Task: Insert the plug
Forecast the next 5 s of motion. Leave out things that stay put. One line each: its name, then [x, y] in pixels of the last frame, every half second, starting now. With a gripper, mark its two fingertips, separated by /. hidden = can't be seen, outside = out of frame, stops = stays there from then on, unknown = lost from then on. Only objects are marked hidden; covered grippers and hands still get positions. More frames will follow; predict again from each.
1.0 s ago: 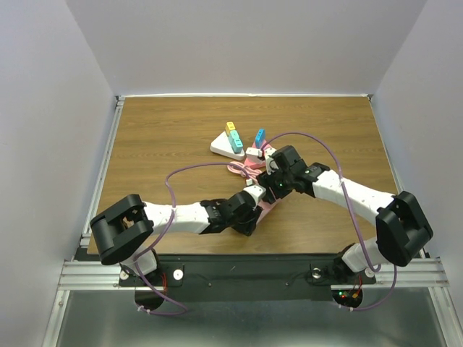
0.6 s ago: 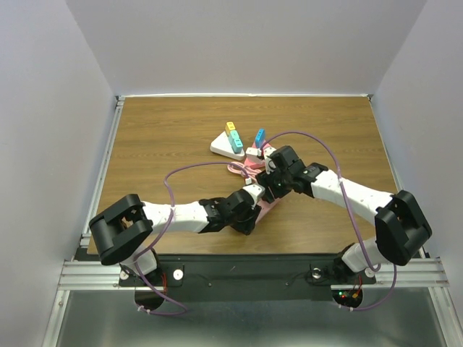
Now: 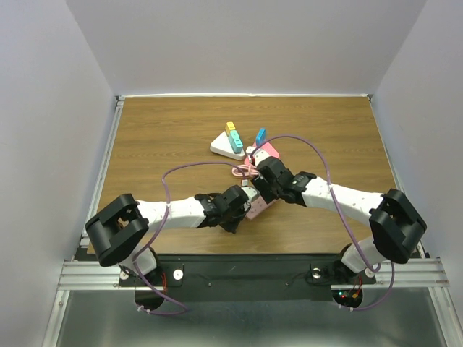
pink power strip: [263, 204] [264, 202] [265, 200] [265, 200] [265, 200] [266, 200] [267, 200] [267, 200] [264, 198] [257, 195] [253, 191]
pink cube plug adapter: hidden hidden [274, 187] [275, 185] [277, 185] [277, 185] [277, 184] [276, 183] [273, 181] [267, 178] [263, 175]
robot's left gripper: [235, 227]/[235, 227] [237, 224]/[237, 224] [235, 208]/[235, 208] [247, 193]/[253, 197] [252, 195]/[267, 207] [254, 194]/[268, 205] [247, 204]/[262, 215] [252, 204]/[261, 212] [247, 205]/[257, 211] [242, 202]/[252, 207] [237, 198]/[248, 203]
robot's right gripper: [264, 195]/[276, 185] [266, 194]/[278, 184] [267, 194]/[278, 183] [265, 191]/[277, 181] [266, 191]/[277, 181] [267, 192]/[278, 183] [267, 192]/[278, 183] [267, 192]/[279, 183] [264, 190]/[275, 180] [259, 186]/[269, 176] [255, 184]/[265, 174]

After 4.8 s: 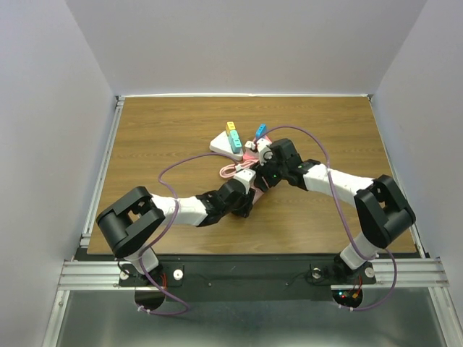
pink power strip: [255, 194] [250, 188] [249, 183] [248, 178] [247, 174] [244, 169] [241, 169] [237, 168] [236, 166] [235, 164] [233, 162]
pink cube plug adapter: [265, 178] [260, 172] [258, 168] [257, 163] [255, 159] [251, 155] [248, 155] [246, 155] [244, 153] [242, 150] [240, 149]
white triangular socket with teal and yellow plugs: [228, 144] [225, 141] [225, 139] [224, 135] [223, 133] [221, 129] [220, 128] [219, 126] [218, 124] stops
pink triangular socket with blue and white plugs: [258, 147] [257, 142] [256, 139] [256, 134] [256, 132] [255, 129] stops
robot's left gripper: [240, 200]/[250, 206] [234, 195]/[245, 200] [232, 189]/[243, 194] [232, 183]/[242, 188] [230, 179]/[240, 184] [226, 175]/[237, 179] [223, 173]/[234, 177] [222, 173]/[233, 177] [221, 173]/[233, 177] [220, 172]/[232, 175] [206, 157]/[227, 159]
robot's right gripper: [258, 186]/[268, 176] [251, 181]/[262, 171] [251, 177]/[262, 169] [251, 172]/[262, 164] [249, 169]/[261, 161] [245, 166]/[257, 159] [239, 166]/[251, 158] [239, 167]/[251, 159] [240, 164]/[253, 157] [245, 154]/[267, 148] [279, 150]/[304, 148]

